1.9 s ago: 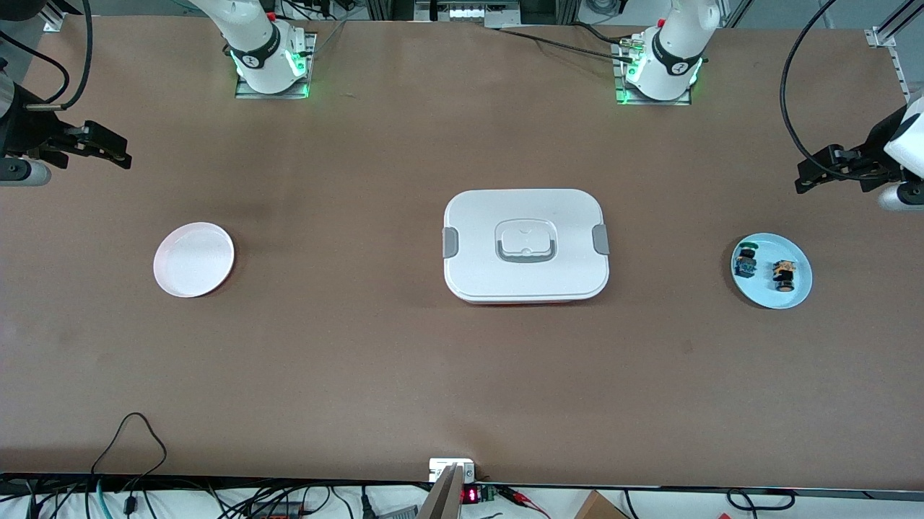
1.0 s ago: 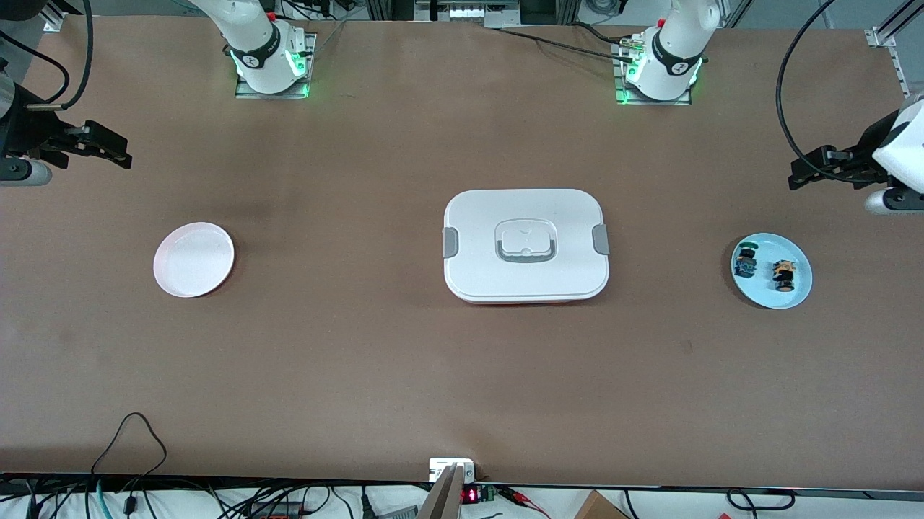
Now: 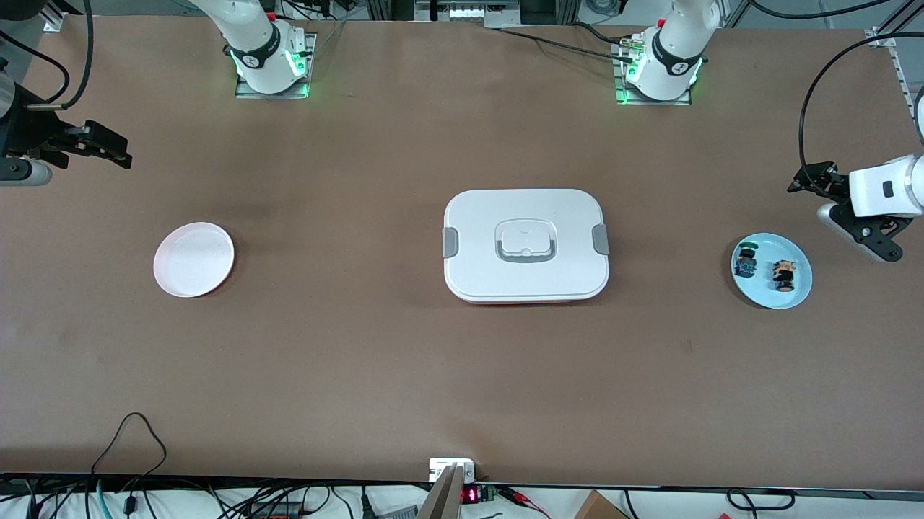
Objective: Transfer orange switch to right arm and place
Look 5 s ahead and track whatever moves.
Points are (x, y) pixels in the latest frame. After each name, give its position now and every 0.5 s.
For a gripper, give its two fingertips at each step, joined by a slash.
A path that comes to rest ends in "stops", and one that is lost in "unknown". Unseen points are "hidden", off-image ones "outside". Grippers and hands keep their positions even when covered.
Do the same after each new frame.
orange and black switch: (784, 275) (784, 275) (784, 275) (784, 275) (784, 275) (784, 275) (784, 275) (784, 275) (783, 275) (778, 275) (735, 244)
robot's left gripper: (792, 188)/(830, 217) (794, 199)/(821, 236) (794, 214)/(809, 254) (792, 232)/(797, 273) (797, 245)/(798, 284) (794, 256)/(795, 293) (790, 259)/(791, 295) (788, 261)/(788, 296) (784, 268)/(782, 295) (780, 267)/(776, 294) (751, 230)/(744, 260)

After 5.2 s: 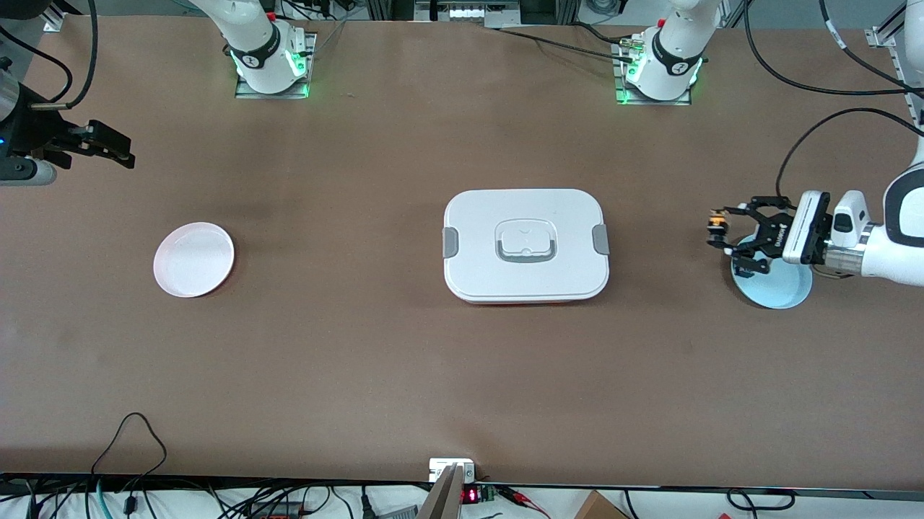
orange and black switch: (718, 231) (653, 205) (575, 184) (553, 179) (537, 175) (525, 180) stops
robot's left gripper: (725, 213)/(716, 243) (659, 187)/(647, 220) (584, 161)/(571, 197) (539, 153)/(529, 191) (531, 152)/(521, 190) (531, 159)/(523, 198) stops
robot's right gripper: (75, 166)/(132, 166) (79, 168)/(136, 168) (73, 168)/(129, 167) (159, 167)/(195, 155) (251, 164)/(266, 142) (350, 176)/(356, 163) (413, 176)/(422, 170) (491, 171)/(499, 162) (497, 190)/(502, 173) (522, 193)/(527, 173) (523, 193)/(528, 174)

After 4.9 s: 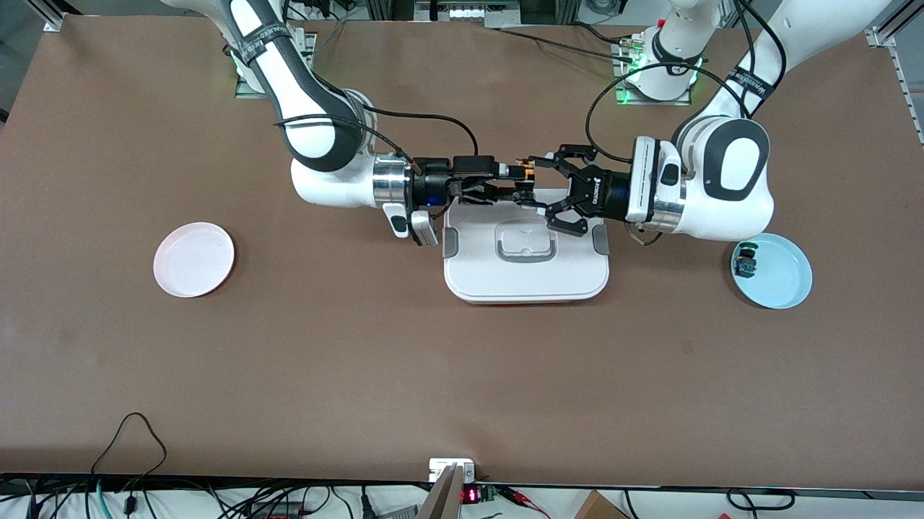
orange and black switch: (524, 183) (524, 183) (524, 183) (523, 182) (514, 184) (459, 196) (404, 207) (331, 211) (252, 216) (217, 233) (193, 245)
robot's left gripper: (528, 163)/(522, 202) (527, 163)/(522, 201) (527, 163)/(521, 201) (534, 158)/(527, 210) (586, 171)/(583, 226) (645, 173)/(641, 227) (675, 217)/(676, 267) (753, 254)/(781, 303) (825, 251)/(873, 297) (844, 234)/(904, 270) (834, 203)/(894, 217)
robot's right gripper: (522, 194)/(526, 175) (528, 189)/(532, 171) (533, 187)/(536, 178) (534, 186)/(536, 177) (531, 189)/(533, 179) (497, 200)/(502, 188) (420, 212)/(426, 199) (336, 213)/(343, 200) (253, 223)/(264, 208) (214, 241)/(222, 225) (190, 254)/(196, 238)

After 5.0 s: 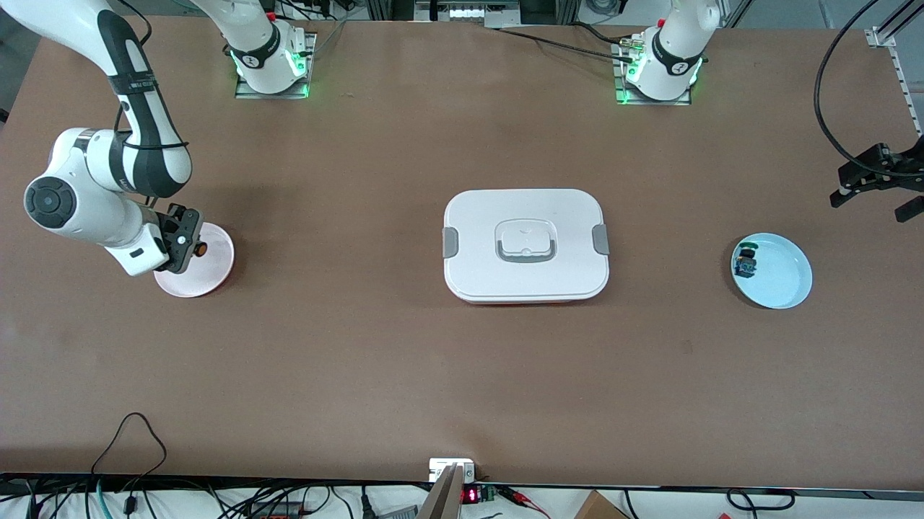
robot's left gripper: (833, 203)/(893, 216) (840, 200)/(900, 206) (814, 195)/(869, 191) (804, 191)/(858, 186) (792, 196)/(845, 191) (774, 195)/(832, 193) (774, 211)/(832, 208) (780, 219)/(838, 216) (778, 221)/(835, 218) (788, 221)/(845, 217) (811, 221)/(867, 215)
robot's right gripper: (188, 254)/(194, 238) (181, 264)/(184, 248) (189, 264)/(191, 249) (196, 264)/(198, 249) (183, 272)/(188, 236) (164, 271)/(175, 230) (144, 254)/(178, 220) (154, 202)/(196, 194) (107, 205)/(157, 201) (109, 200)/(160, 202) (115, 200)/(166, 203)

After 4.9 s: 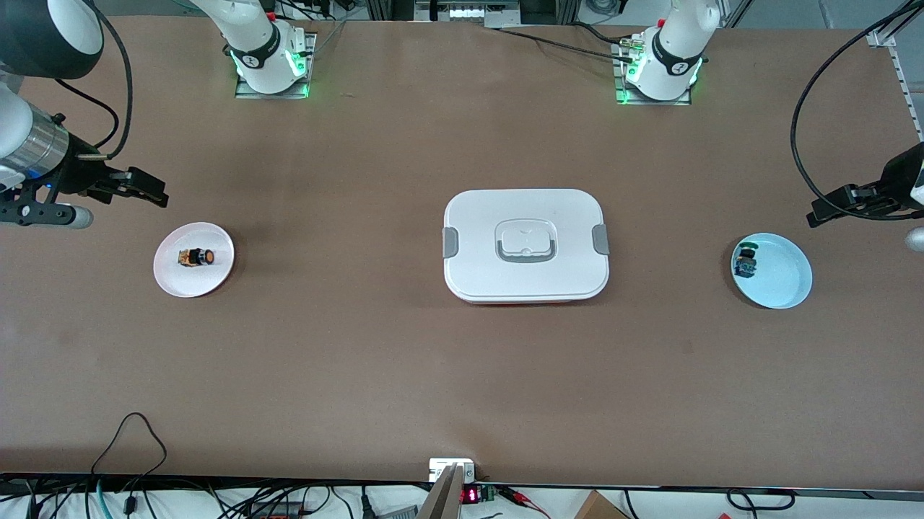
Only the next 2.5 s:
robot's left gripper: (812, 221)/(867, 215) (813, 219)/(869, 213) (814, 199)/(870, 192) (807, 197)/(862, 190) stops
robot's right gripper: (114, 201)/(165, 204) (114, 192)/(166, 195) (108, 190)/(160, 193) (78, 179)/(135, 180) stops

